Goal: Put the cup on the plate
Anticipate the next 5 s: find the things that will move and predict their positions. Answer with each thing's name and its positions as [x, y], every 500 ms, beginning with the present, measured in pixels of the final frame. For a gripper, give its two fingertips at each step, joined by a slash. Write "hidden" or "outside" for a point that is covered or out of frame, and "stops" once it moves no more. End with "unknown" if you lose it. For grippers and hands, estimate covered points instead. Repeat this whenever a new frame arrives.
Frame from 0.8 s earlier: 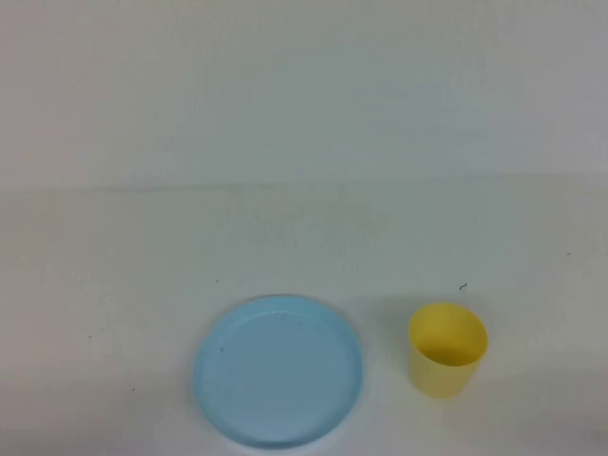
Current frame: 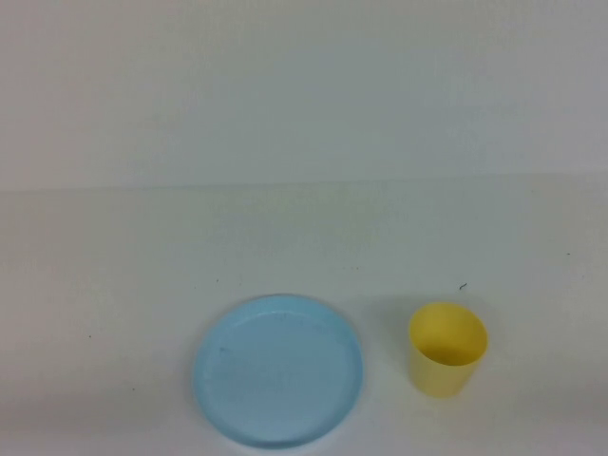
light blue plate: [278, 371] [278, 371] [278, 371] [278, 371] [278, 371] [278, 371] [284, 362] [316, 357] [322, 371] [316, 380] [316, 380]
yellow cup: [447, 349] [447, 349] [447, 349] [447, 349] [447, 349] [447, 349] [447, 349] [451, 350] [452, 351] [448, 342] [436, 322]
robot's left gripper: outside outside outside [31, 331]/[37, 333] [180, 318]/[208, 327] [192, 337]/[217, 344] [201, 348]/[213, 352] [266, 306]/[266, 306] [241, 335]/[263, 350] [203, 181]/[203, 181] [65, 211]/[65, 211]
robot's right gripper: outside outside outside outside outside outside outside outside outside [483, 295]/[513, 277] [476, 345]/[485, 338]

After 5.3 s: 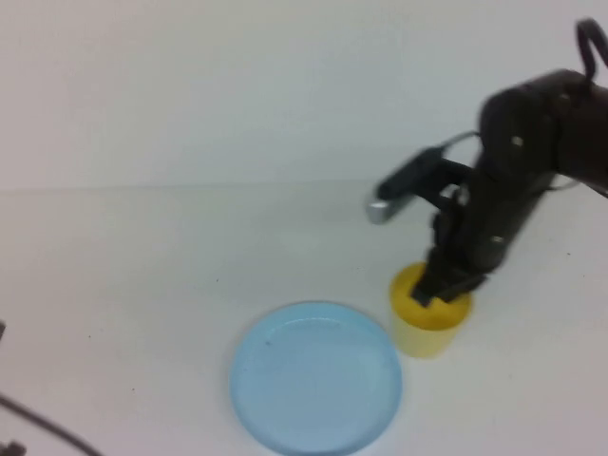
yellow cup: [429, 310] [334, 352] [311, 360] stops
robot's right gripper: [442, 297]/[444, 295] [328, 337]/[330, 335] [311, 353]/[328, 332] [358, 218]/[382, 192] [557, 154]/[558, 153] outside outside outside outside outside outside

